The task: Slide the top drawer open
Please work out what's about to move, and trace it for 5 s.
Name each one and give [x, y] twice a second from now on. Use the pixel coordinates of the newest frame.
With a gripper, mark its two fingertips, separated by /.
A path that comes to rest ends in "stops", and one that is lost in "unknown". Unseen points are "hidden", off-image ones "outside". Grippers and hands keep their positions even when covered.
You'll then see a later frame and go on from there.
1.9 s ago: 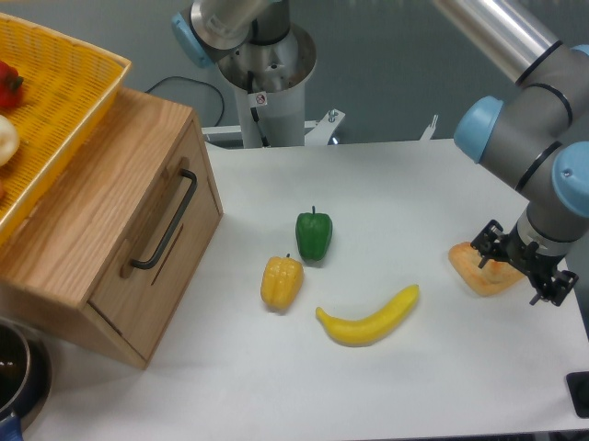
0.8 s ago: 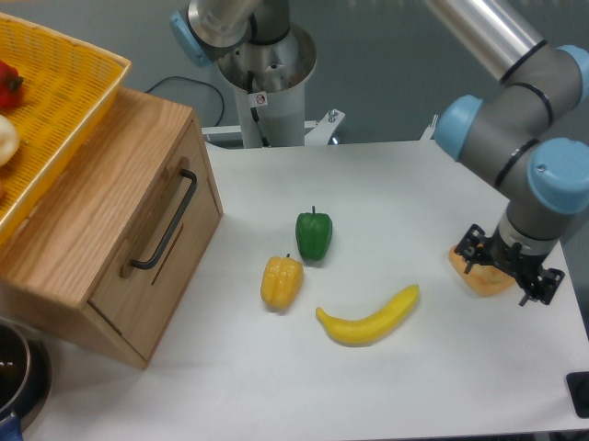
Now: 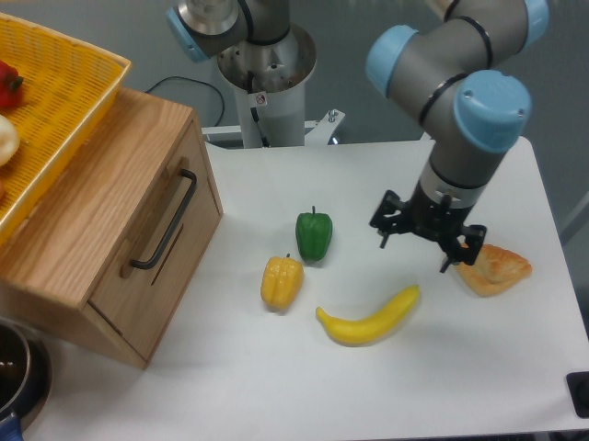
gripper: [436, 265]/[381, 243] [425, 266]/[369, 244] [383, 253]/[325, 235] [325, 231]/[268, 210] [277, 247]/[221, 227] [264, 245]/[208, 225] [241, 235]/[186, 215] [224, 233]/[169, 213] stops

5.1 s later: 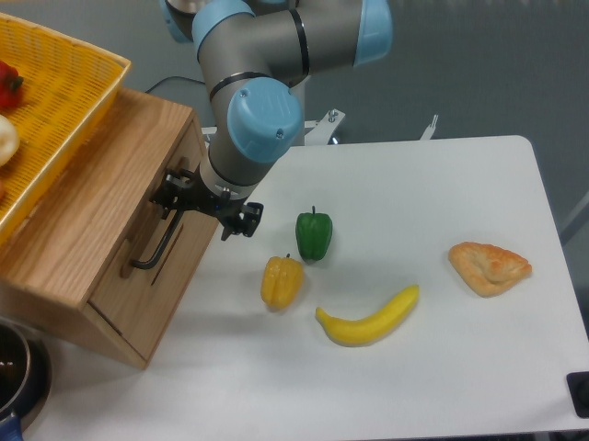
wooden top drawer with black handle: [97, 211] [97, 211] [105, 214] [113, 217] [121, 220] [133, 224] [145, 229] [156, 232] [164, 235] [171, 237] [176, 239]
gripper: [222, 235]/[168, 215] [229, 236]/[175, 217] [235, 238]/[180, 219] [244, 240]/[189, 222] [256, 240]/[201, 223] [267, 239]/[212, 224] [285, 236]/[231, 222] [294, 236]/[240, 222] [306, 235]/[251, 223] [312, 237]/[257, 225] [318, 238]/[264, 227]

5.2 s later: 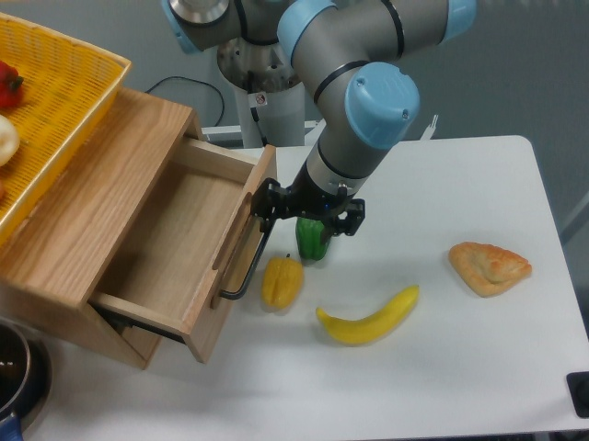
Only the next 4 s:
wooden top drawer with black handle: [179, 240] [186, 242] [191, 244] [198, 247] [207, 250] [213, 252] stops
gripper: [320, 239]/[265, 228] [327, 240]/[272, 229] [335, 237]/[280, 226] [341, 239]/[287, 227] [354, 238]/[299, 227] [360, 237]/[305, 227] [357, 232]/[300, 222] [400, 250]/[341, 238] [470, 259]/[413, 238]

